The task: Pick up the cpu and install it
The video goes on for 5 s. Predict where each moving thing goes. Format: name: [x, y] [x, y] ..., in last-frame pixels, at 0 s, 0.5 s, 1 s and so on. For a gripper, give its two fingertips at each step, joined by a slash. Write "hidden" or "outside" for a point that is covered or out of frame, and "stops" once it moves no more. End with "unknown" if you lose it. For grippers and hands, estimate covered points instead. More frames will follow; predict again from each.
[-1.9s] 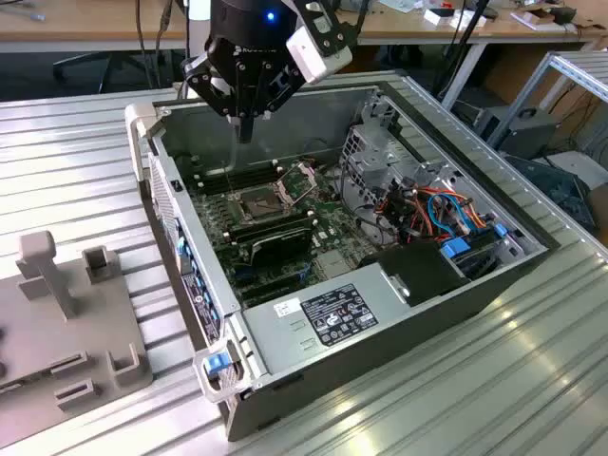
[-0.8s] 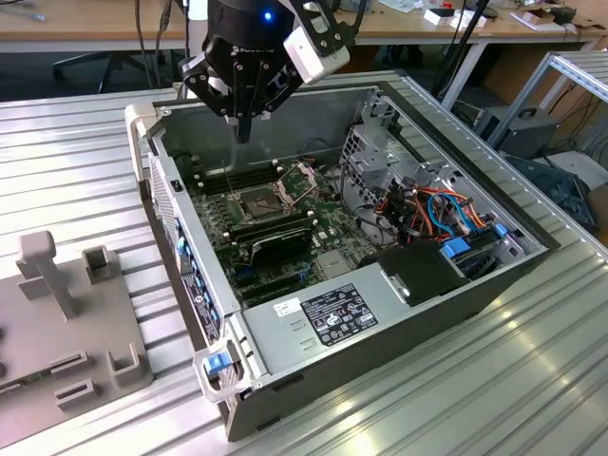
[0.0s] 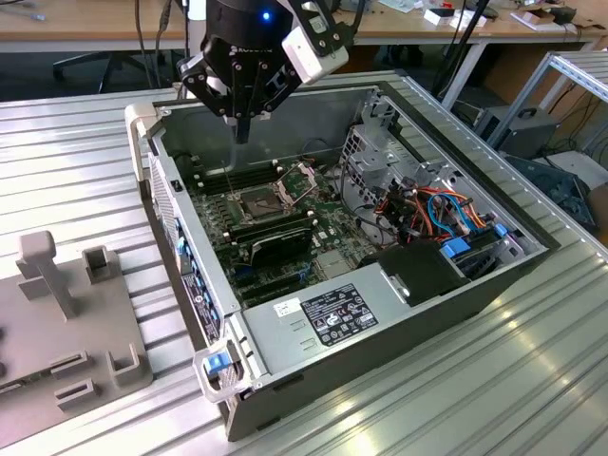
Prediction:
gripper: [239, 139]/[239, 139] [238, 139]/[238, 139] [235, 140]/[235, 140] [232, 140]/[232, 140] [230, 141]/[229, 141] [230, 141]/[229, 141] stops

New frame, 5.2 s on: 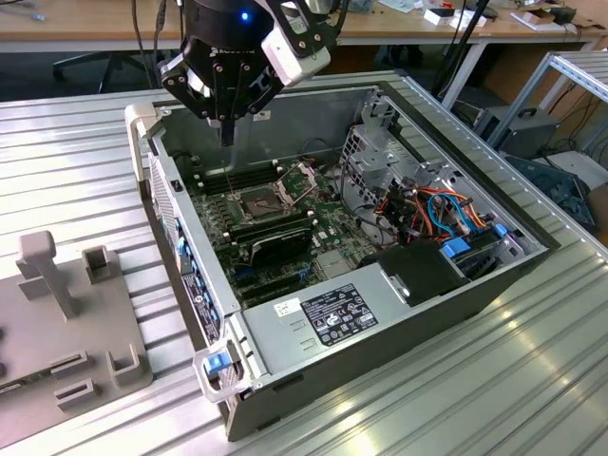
gripper: [225, 141]/[224, 141] [222, 142]/[222, 142] [220, 142]/[220, 142] [217, 143]/[216, 143] [210, 144]/[209, 144] [200, 146]/[199, 146] [195, 146]/[195, 146] [194, 146]/[193, 146] stops

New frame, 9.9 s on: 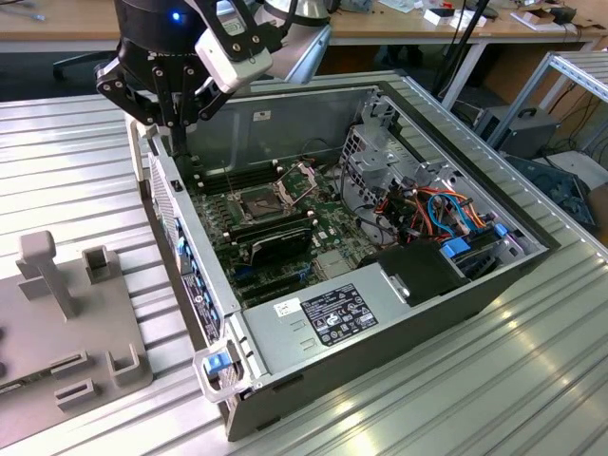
gripper: [179, 149]/[178, 149] [175, 150]/[174, 150] [171, 150]/[170, 150] [168, 151]/[168, 151] [166, 151]/[165, 151] [162, 152]/[162, 152] [160, 152]/[160, 152] [159, 152]/[159, 152] [159, 152]/[158, 152] [155, 153]/[155, 153] [148, 154]/[148, 154]

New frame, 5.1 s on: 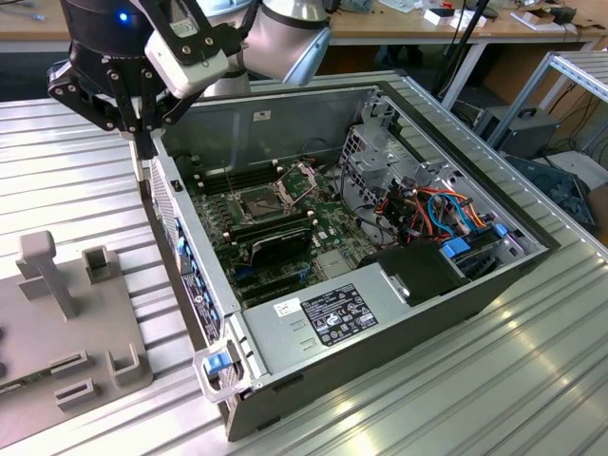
gripper: [147, 154]/[146, 154] [137, 156]/[136, 156] [130, 157]/[130, 158] [127, 158]/[127, 158] [127, 158]/[127, 158] [126, 158]/[126, 158] [122, 159]/[121, 159] [116, 160]/[115, 160] [110, 162]/[109, 162] [103, 163]/[103, 163] [95, 165]/[94, 165]

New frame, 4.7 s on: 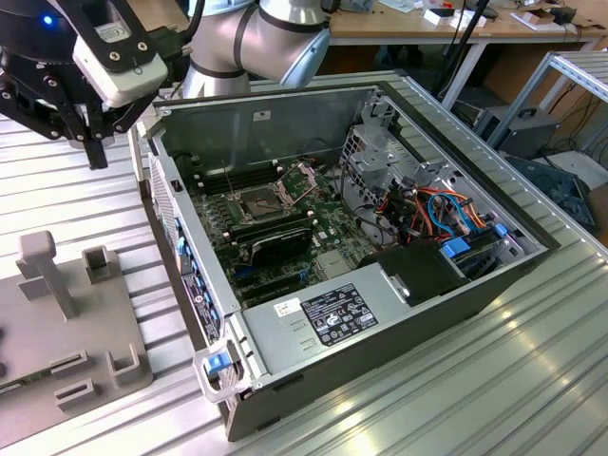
gripper: [101, 164]/[100, 164] [91, 166]/[90, 166] [77, 169]/[76, 169] [66, 171]/[65, 171] [53, 173]/[52, 174] [45, 175]/[45, 175] [44, 175]/[44, 175] [44, 175]/[43, 175] [40, 176]/[40, 176] [32, 178]/[31, 178] [23, 180]/[22, 180]

